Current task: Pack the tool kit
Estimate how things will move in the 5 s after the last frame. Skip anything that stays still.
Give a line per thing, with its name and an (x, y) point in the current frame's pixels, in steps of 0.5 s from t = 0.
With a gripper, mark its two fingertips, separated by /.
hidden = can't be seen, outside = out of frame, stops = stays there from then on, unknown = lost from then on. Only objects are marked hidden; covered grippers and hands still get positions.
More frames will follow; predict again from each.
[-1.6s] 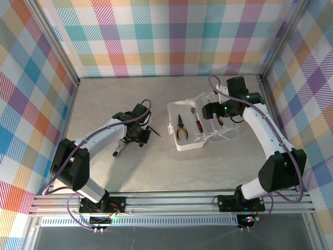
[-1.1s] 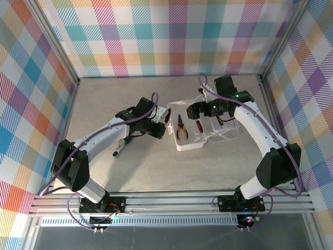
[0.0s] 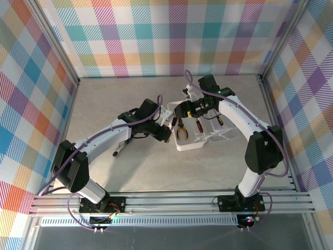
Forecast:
small ratchet with dark red handle: (171, 129) (172, 128) (181, 120) (196, 104) (198, 101) (196, 109) (200, 114) (203, 118) hidden (206, 119) (206, 119)
robot's left gripper: (170, 135)/(171, 135) (171, 133)/(172, 134) (170, 130)/(174, 133) (150, 119)/(167, 125) (144, 120)/(161, 122) (144, 120)/(161, 123) (145, 121)/(162, 123) (144, 121)/(161, 124) (135, 123)/(153, 125) (121, 128)/(136, 126) (122, 125)/(134, 123)
robot's right gripper: (174, 116)/(181, 116) (169, 117)/(173, 117) (173, 115)/(175, 115) (198, 95)/(201, 94) (196, 91)/(199, 90) (194, 98)/(197, 97) (198, 105)/(202, 104) (199, 115)/(203, 113) (185, 111)/(202, 104) (185, 116)/(200, 108) (184, 117)/(200, 109)

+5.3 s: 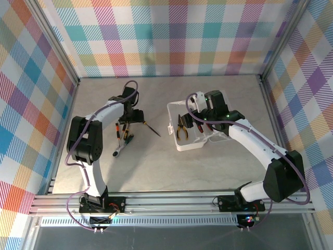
file with yellow and black handle: (150, 127) (150, 127) (150, 127) (150, 127) (148, 129) (146, 130) (146, 132) (148, 134) (148, 134) (148, 134) (151, 133)
robot's left gripper: (128, 121)/(140, 120) (133, 116)/(145, 119) (136, 113)/(151, 121) (140, 114)/(150, 126) (140, 114)/(147, 128) (139, 119)/(146, 130) (137, 124)/(146, 131) (136, 126)/(148, 132) (136, 119)/(144, 132) (140, 122)/(144, 136) (142, 122)/(144, 135)

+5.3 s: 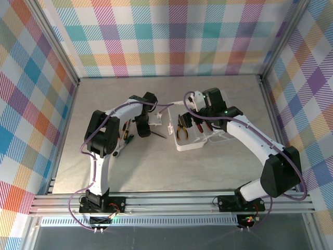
file with yellow and black handle: (152, 132) (151, 129) (149, 125) (165, 105) (181, 100) (196, 100) (210, 100) (213, 108) (211, 112) stops
robot's left gripper: (142, 125)/(144, 135) (143, 131)/(144, 133) (143, 131)/(144, 132) (161, 109)/(161, 109) (182, 110)/(183, 110) (184, 112)/(185, 112) (159, 106)/(174, 109) (128, 120)/(146, 121) (123, 122)/(140, 124) (111, 123)/(123, 123) (109, 131)/(114, 130)
robot's right gripper: (182, 119)/(197, 110) (182, 119)/(197, 111) (183, 118)/(198, 110) (178, 115)/(192, 108) (176, 100)/(183, 98) (178, 99)/(179, 99) (207, 92)/(207, 92) (210, 106)/(210, 106) (208, 110)/(212, 109) (205, 106)/(215, 104) (202, 106)/(213, 103)

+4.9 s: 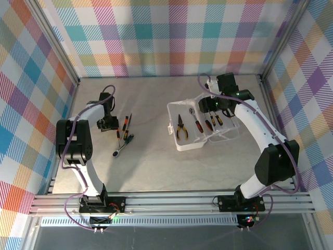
orange and black screwdriver: (118, 135) (118, 135) (118, 135) (118, 135) (118, 135) (117, 136) (128, 113) (156, 106) (171, 104) (202, 98) (222, 98)
robot's left gripper: (108, 130)/(114, 129) (111, 132)/(116, 131) (112, 126)/(117, 125) (117, 127)/(122, 126) (114, 133)/(120, 132) (116, 132)/(116, 132) (122, 109)/(122, 109) (165, 102)/(165, 102) (172, 99)/(172, 99) (133, 103)/(149, 101) (119, 117)/(137, 115)
robot's right gripper: (202, 106)/(213, 103) (202, 107)/(212, 103) (202, 107)/(213, 104) (201, 108)/(212, 105) (201, 108)/(212, 105) (201, 108)/(212, 105) (192, 107)/(208, 103) (166, 112)/(175, 107) (169, 109)/(170, 109) (201, 101)/(202, 101) (225, 109)/(226, 109)

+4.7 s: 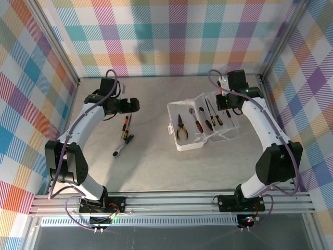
orange and black screwdriver: (222, 94) (223, 101) (224, 108) (225, 113) stops
ratchet with green and black handle: (123, 145) (123, 145) (123, 145) (123, 145) (123, 145) (123, 145) (127, 147) (132, 148) (142, 138) (162, 124) (170, 123)
robot's left gripper: (119, 109)/(136, 107) (120, 117)/(137, 117) (119, 118)/(136, 118) (120, 136)/(138, 136) (115, 144)/(132, 145) (114, 151)/(127, 152) (123, 152)/(128, 152) (127, 151)/(128, 151) (140, 140)/(141, 140) (160, 130)/(161, 131) (168, 128)/(169, 128)
robot's right gripper: (220, 103)/(221, 102) (226, 112)/(227, 111) (222, 113)/(229, 111) (211, 107)/(226, 102) (205, 110)/(219, 106) (205, 110)/(219, 106) (205, 110)/(219, 106) (205, 110)/(219, 106) (201, 110)/(215, 106) (186, 109)/(196, 108) (176, 114)/(184, 114)

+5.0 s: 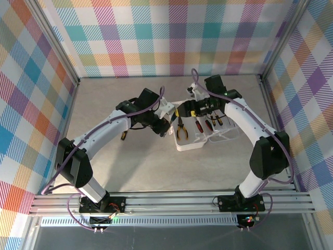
ratchet with green and black handle: (170, 123) (170, 124) (172, 122) (190, 110) (200, 101) (199, 102) (199, 107) (199, 111) (199, 114) (198, 118) (197, 121)
robot's left gripper: (168, 128)/(169, 128) (170, 129)/(170, 129) (170, 128)/(171, 128) (153, 115)/(167, 124) (131, 120)/(148, 121) stops
robot's right gripper: (177, 114)/(185, 114) (173, 115)/(177, 115) (175, 113)/(176, 113) (194, 100)/(196, 100) (201, 91)/(204, 91) (196, 94)/(198, 93) (197, 103)/(200, 102) (197, 105)/(200, 105) (198, 108)/(200, 108) (198, 124)/(203, 122) (195, 127)/(204, 124)

